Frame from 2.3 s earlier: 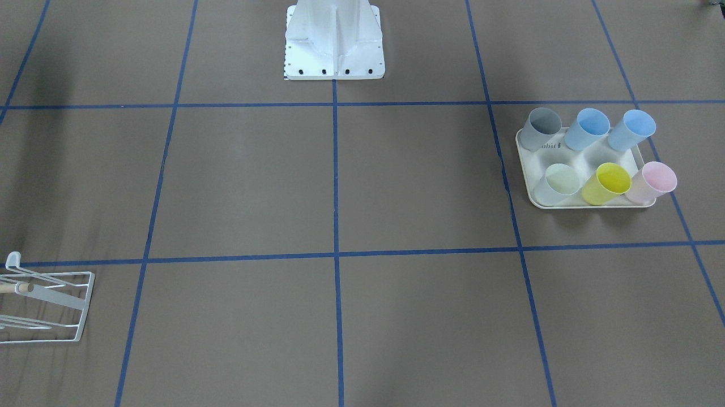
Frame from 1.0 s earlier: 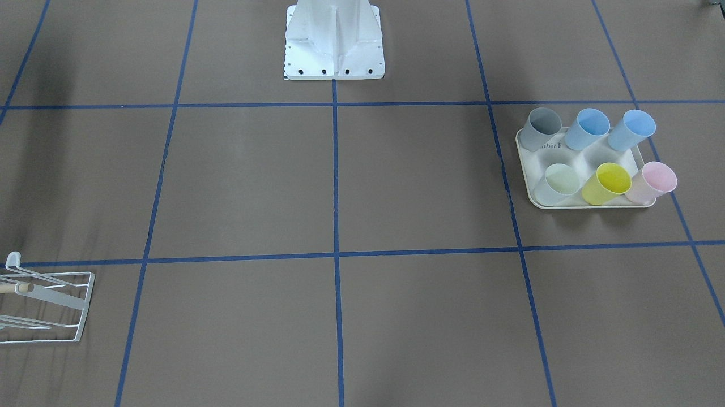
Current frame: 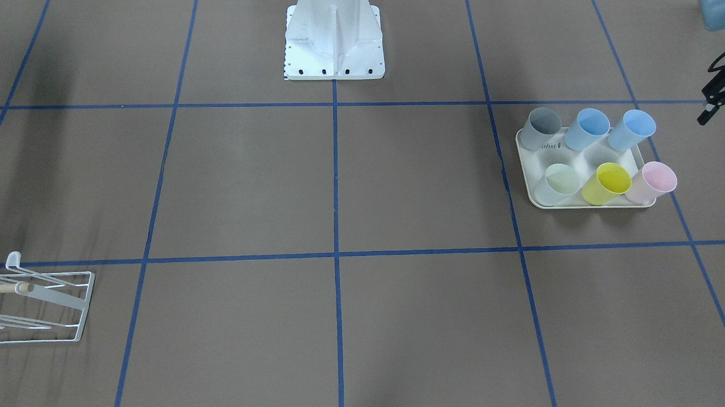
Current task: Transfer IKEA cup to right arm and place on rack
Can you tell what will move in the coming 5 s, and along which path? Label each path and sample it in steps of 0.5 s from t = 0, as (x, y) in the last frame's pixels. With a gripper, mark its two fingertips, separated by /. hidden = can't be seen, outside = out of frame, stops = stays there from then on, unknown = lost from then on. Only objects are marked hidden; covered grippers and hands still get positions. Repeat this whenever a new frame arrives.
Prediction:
pink cup: (651, 182) (651, 182) (651, 182) (651, 182) (651, 182) (651, 182) (651, 182) (651, 182) (657, 182) (670, 181) (656, 167)
robot's left gripper: outside/(703, 124) outside/(686, 153) outside/(685, 169) (723, 181)/(684, 171) (723, 184)/(684, 175) (716, 188)/(678, 179) (701, 189)/(665, 179) (684, 189)/(652, 179) (666, 187)/(656, 184) (676, 186)/(675, 186) (723, 175)/(722, 175)

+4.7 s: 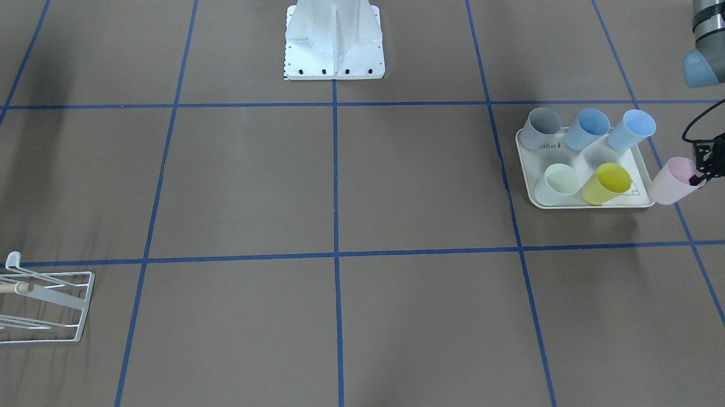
pink cup: (674, 181) (647, 161) (621, 140) (533, 116) (414, 89) (358, 71) (339, 59) (327, 53) (322, 52) (316, 50) (316, 49)
robot's left gripper: (694, 185)/(693, 185) outside (668, 145)/(667, 144) (536, 138)/(535, 138) (400, 108)/(400, 107) (364, 87)/(364, 86) (341, 75)/(341, 74) (333, 73)/(333, 72) (326, 73)/(326, 72) (324, 68)/(324, 67) (322, 67)/(322, 66)
robot's right gripper: outside outside outside (81, 138)/(51, 152) (202, 123)/(181, 136) (256, 78)/(252, 97) (274, 60)/(273, 83) (291, 54)/(289, 77) (305, 49)/(303, 72) (303, 53)/(303, 75) (303, 54)/(304, 75)

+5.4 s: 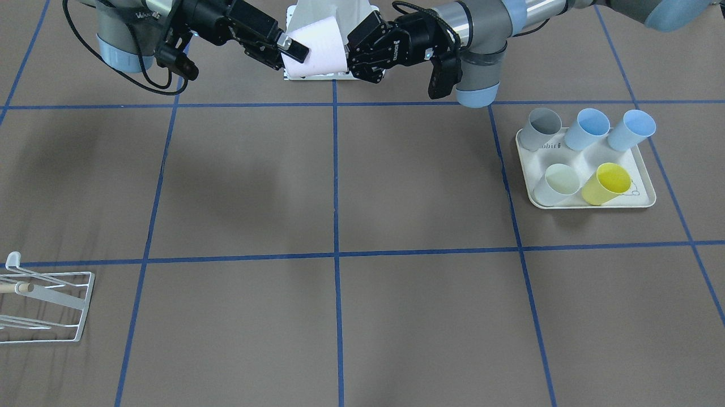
pink cup: (316, 49) (319, 45) (321, 43) (311, 59) (277, 91) (220, 138) (163, 185) (87, 204) (19, 219) (18, 225) (17, 231)
robot's left gripper: (323, 66)/(322, 65) (329, 79)/(326, 50) (335, 83)/(332, 41) (349, 87)/(347, 44) (384, 104)/(382, 61) (406, 118)/(399, 76) (419, 136)/(406, 95) (431, 160)/(408, 122) (442, 171)/(415, 137) stops
robot's right gripper: (307, 57)/(307, 74) (312, 58)/(312, 72) (314, 57)/(314, 71) (307, 73)/(307, 86) (281, 91)/(281, 106) (225, 139)/(217, 153) (167, 187)/(147, 197) (80, 206)/(50, 212) (3, 215)/outside outside (11, 227)/outside

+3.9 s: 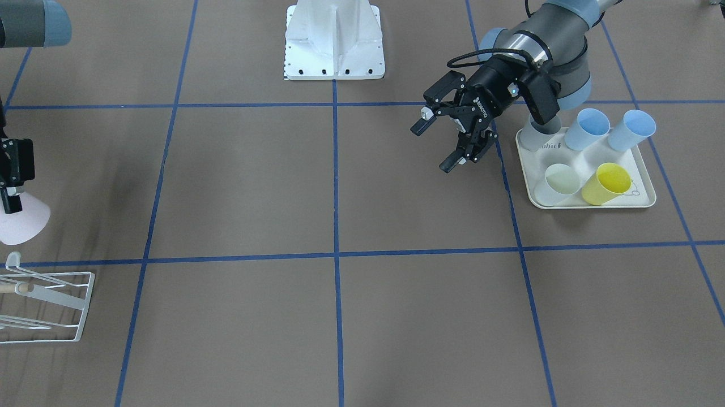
pink cup: (19, 218) (18, 224) (17, 230) (16, 235) (17, 238) (18, 241) (19, 244) (16, 247) (14, 250) (20, 253) (26, 254)
robot's left gripper: (442, 170)/(415, 136) (444, 173)/(416, 140) (443, 173)/(414, 140) (445, 174)/(417, 140) (447, 174)/(418, 141) (447, 174)/(418, 141) (448, 175)/(420, 142) (451, 176)/(423, 143) (451, 176)/(423, 143) (455, 177)/(427, 145) (457, 178)/(428, 147)
robot's right gripper: (10, 214)/outside outside (9, 225)/outside (16, 233)/outside (18, 239)/outside (23, 243)/outside (21, 245)/outside (17, 246)/outside (14, 250)/outside (24, 260)/outside (31, 261)/outside

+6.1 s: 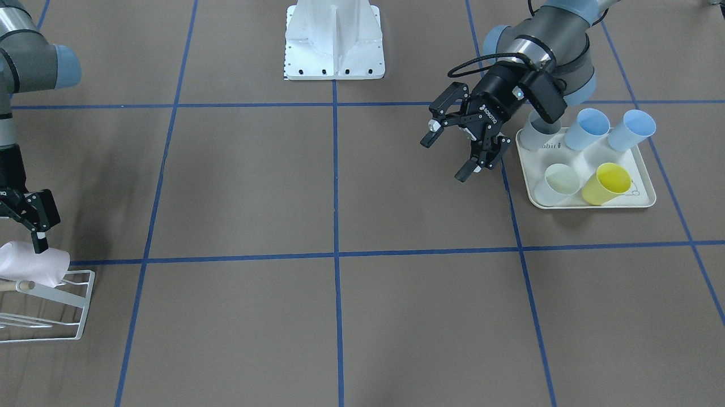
light blue cup: (632, 130) (632, 130) (632, 130) (632, 130) (632, 130) (632, 130) (632, 130) (633, 130) (638, 132) (642, 133) (598, 156)
robot's left gripper: (458, 180)/(425, 149) (522, 201)/(480, 175) (651, 203)/(602, 181) (709, 169)/(665, 152) (710, 136)/(670, 123) (704, 126)/(666, 114) (677, 130)/(642, 118) (661, 132)/(638, 123) (644, 131)/(641, 130) (657, 135)/(656, 135) (712, 171)/(711, 171)
robot's right gripper: (37, 253)/outside (41, 226)/outside (72, 202)/(23, 207) (91, 178)/(48, 186) (91, 172)/(49, 180) (91, 173)/(49, 182) (91, 174)/(49, 182) (90, 175)/(49, 183) (90, 176)/(48, 183) (91, 176)/(50, 183) (101, 170)/(60, 180)

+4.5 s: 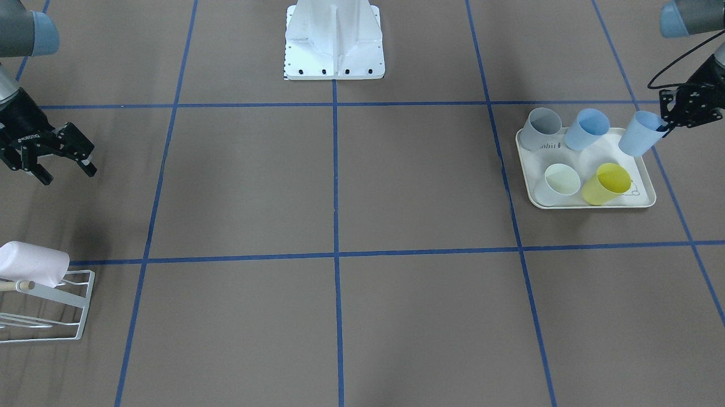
light blue cup: (642, 133) (596, 156) (551, 179) (502, 197) (428, 156) (354, 116) (304, 90) (283, 80) (281, 77) stops
robot's left gripper: (659, 136)/(658, 136) (713, 173)/(712, 173) (692, 207)/(691, 206) (512, 200)/(511, 200) (378, 157)/(377, 156) (346, 120)/(346, 119) (313, 94)/(312, 93) (298, 91)/(298, 91) stops
robot's right gripper: (92, 176)/(50, 183) (101, 170)/(60, 179) (113, 169)/(78, 178) (131, 171)/(106, 177) (137, 154)/(133, 160) (133, 134)/(149, 140) (134, 123)/(158, 128) (156, 118)/(185, 121) (192, 107)/(217, 111) (203, 104)/(226, 109) (212, 101)/(234, 105)

